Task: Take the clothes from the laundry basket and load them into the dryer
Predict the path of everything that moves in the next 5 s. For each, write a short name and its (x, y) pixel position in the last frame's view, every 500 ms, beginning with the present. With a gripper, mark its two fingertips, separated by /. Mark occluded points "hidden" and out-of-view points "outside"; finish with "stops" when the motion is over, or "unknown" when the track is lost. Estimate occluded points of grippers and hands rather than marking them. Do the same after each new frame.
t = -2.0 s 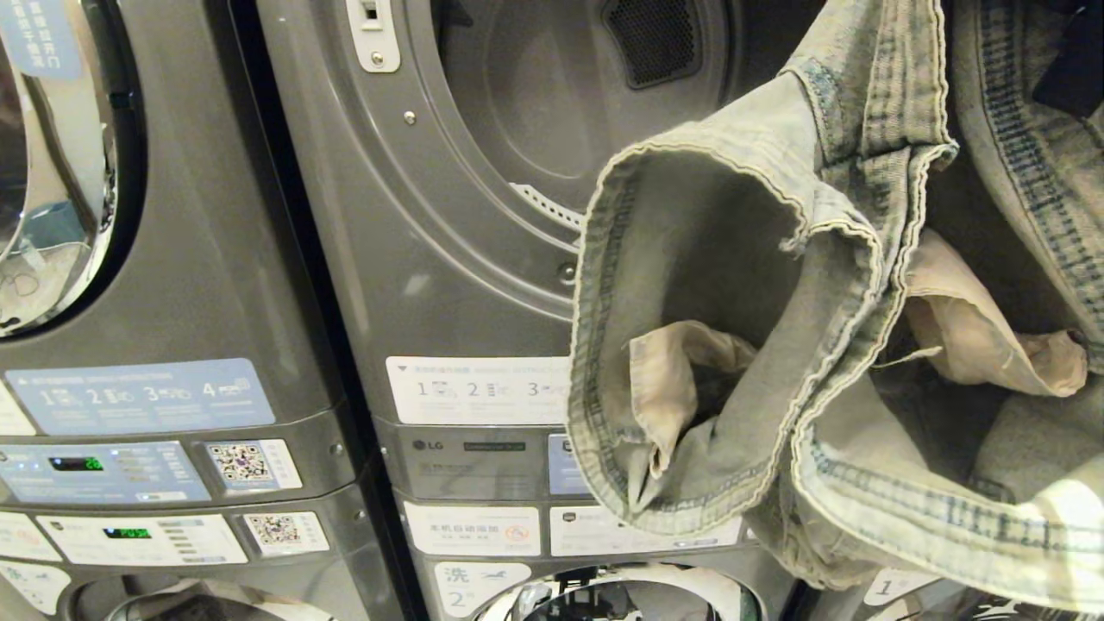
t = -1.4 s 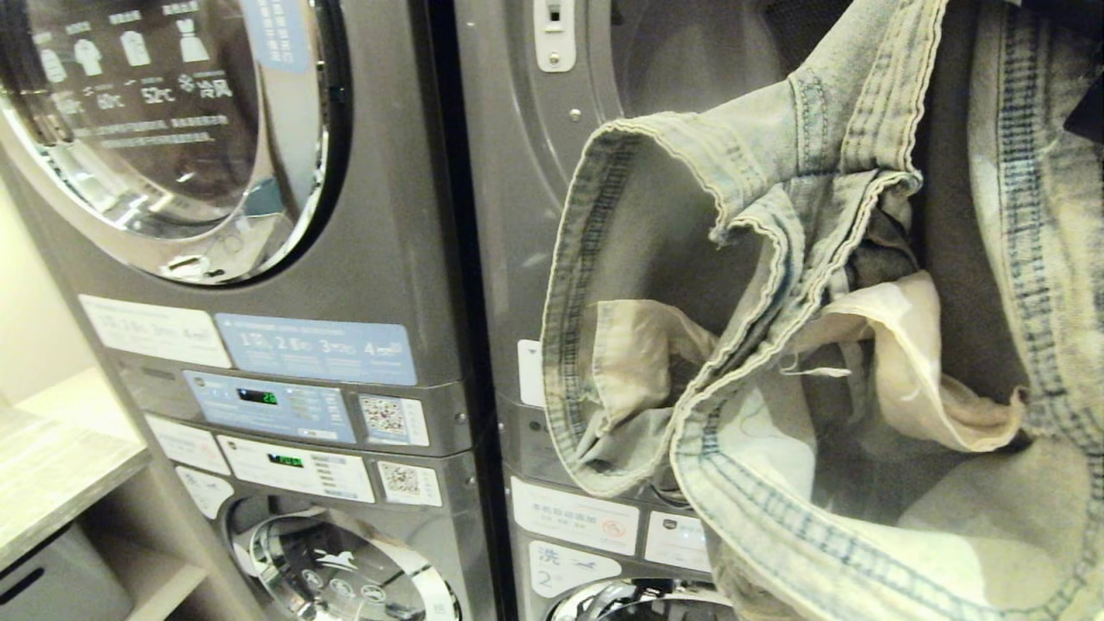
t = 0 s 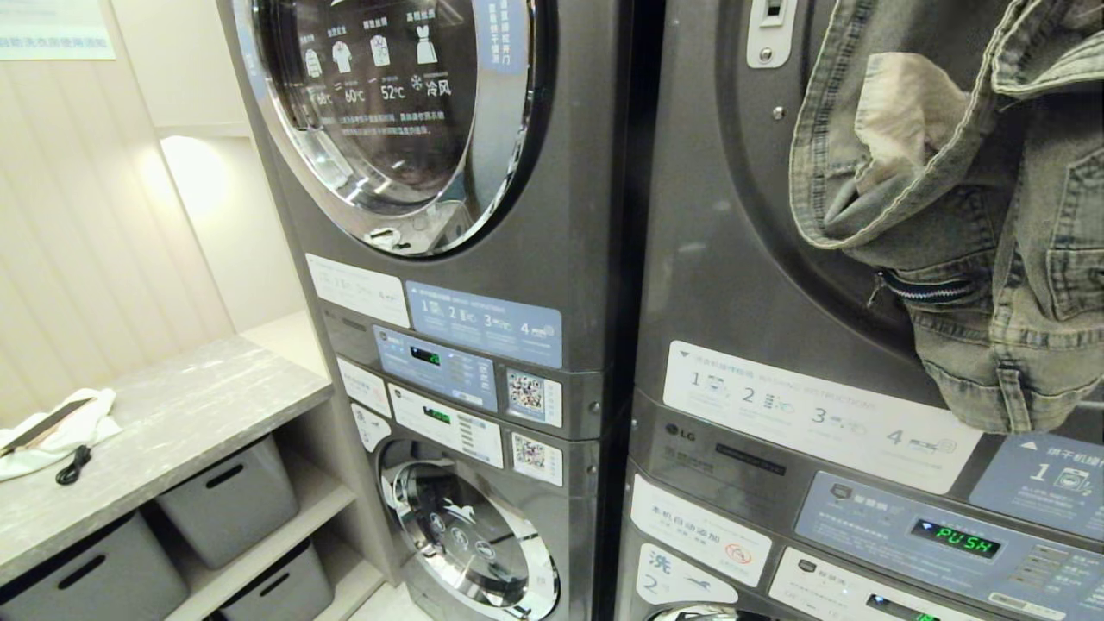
faded denim shorts: (975, 181) (967, 235) (988, 262) (997, 262) (1001, 260) (1006, 264) (1010, 273) stops
robot's right gripper: outside outside (989, 30)/(996, 30) (1008, 22)/(1026, 23) (1005, 18)/(1085, 24) (942, 35)/(1039, 30) (939, 95)/(1044, 86) (970, 32)/(1085, 28) (1057, 38)/outside outside (1075, 366)/outside

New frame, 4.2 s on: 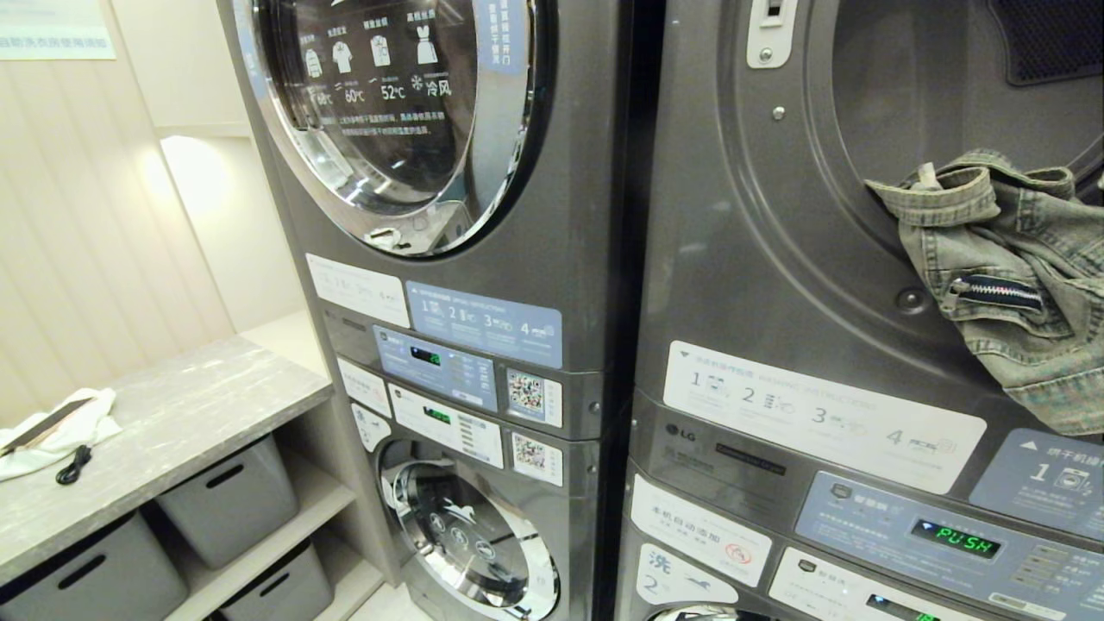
faded denim shorts: (1014, 273) (1014, 271) (1014, 267) (1013, 254) (1009, 232) (1004, 211) (999, 196) (987, 217) (975, 238) stops
robot's right gripper: (1098, 140)/outside outside (1040, 324)/outside (1041, 278)/(1100, 267) (1080, 215)/(1091, 213) (1072, 54)/(1083, 53) (991, 8)/(1033, 6) (933, 39)/(1018, 35) (1057, 57)/(1082, 55) outside outside

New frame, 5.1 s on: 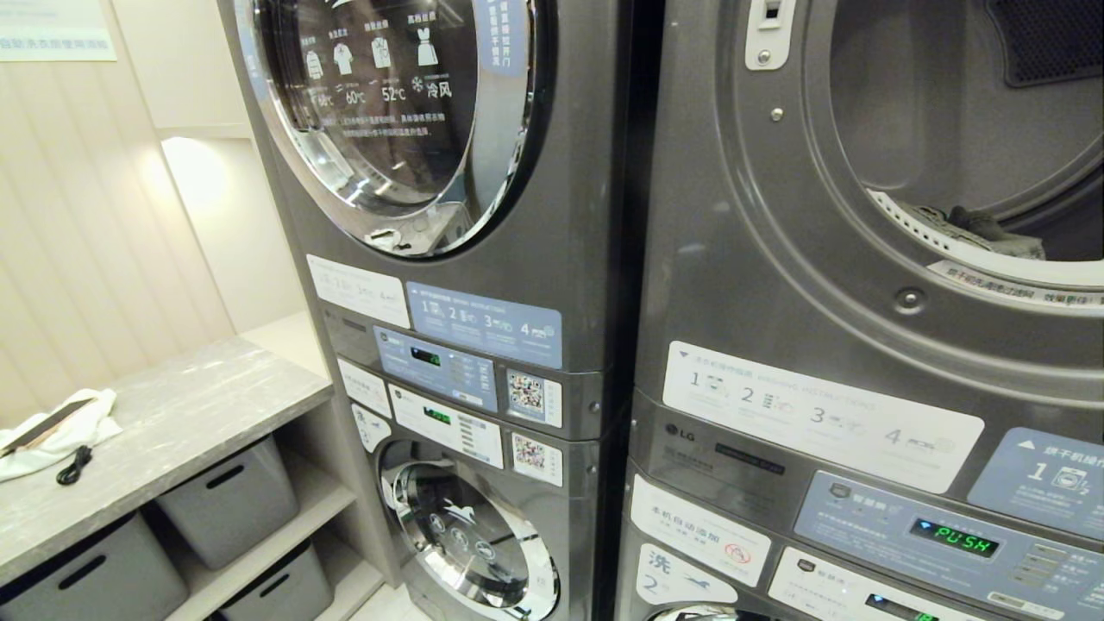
faded denim shorts: (975, 238) (975, 238) (975, 238) (899, 232) (824, 227) (748, 219) (672, 210) (639, 200) stops
round glass dryer door: hidden hidden hidden hidden hidden hidden (1083, 121) (1063, 123) (1035, 124) stops

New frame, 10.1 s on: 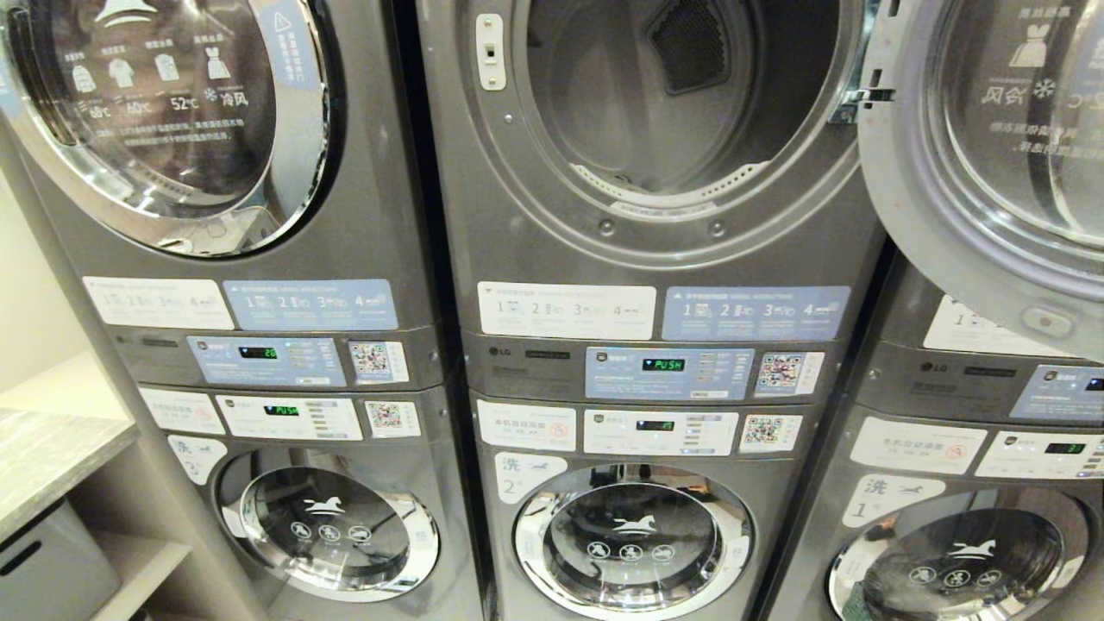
round glass dryer door: (1030, 128) (1027, 133) (1022, 136) (1016, 139) (1009, 140) (997, 140) (962, 135) (858, 116) (728, 94) (679, 76) (683, 70)
robot's right gripper: outside outside outside outside outside outside outside (894, 93)/(896, 92) (658, 75)/(661, 74) (556, 110)/(559, 109) (567, 160)/(569, 159)

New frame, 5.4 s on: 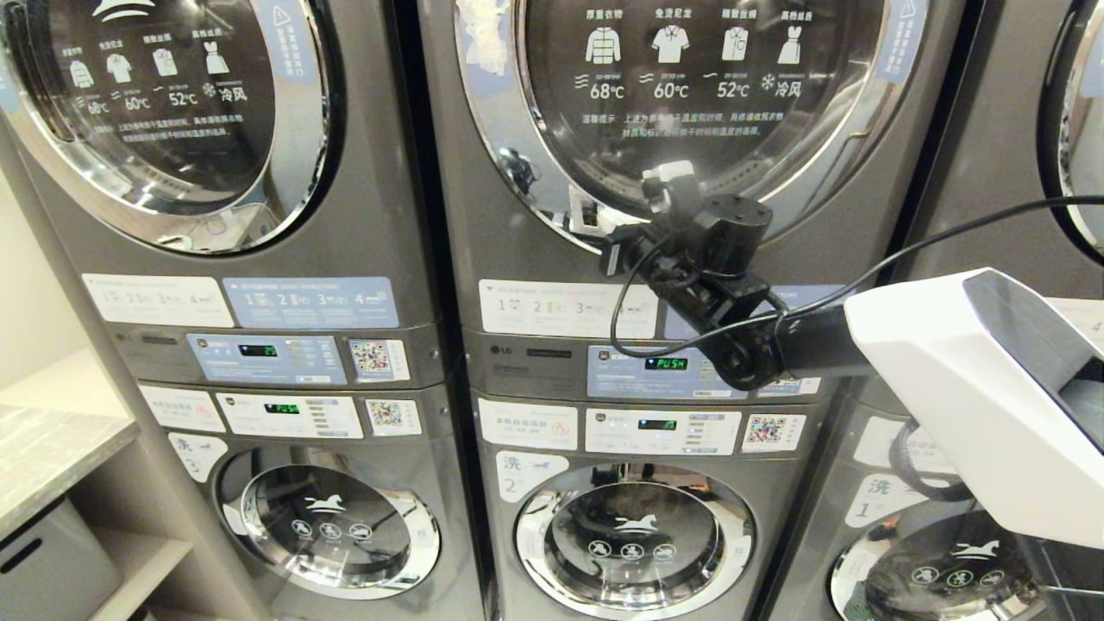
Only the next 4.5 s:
robot's right gripper: (597, 179)/(600, 179) (628, 195)/(630, 195) (647, 198)/(649, 198) (659, 193)/(662, 193) (671, 192)/(673, 192) (686, 201)/(688, 201) (818, 281)/(821, 280) (1026, 513)/(1030, 513) outside outside

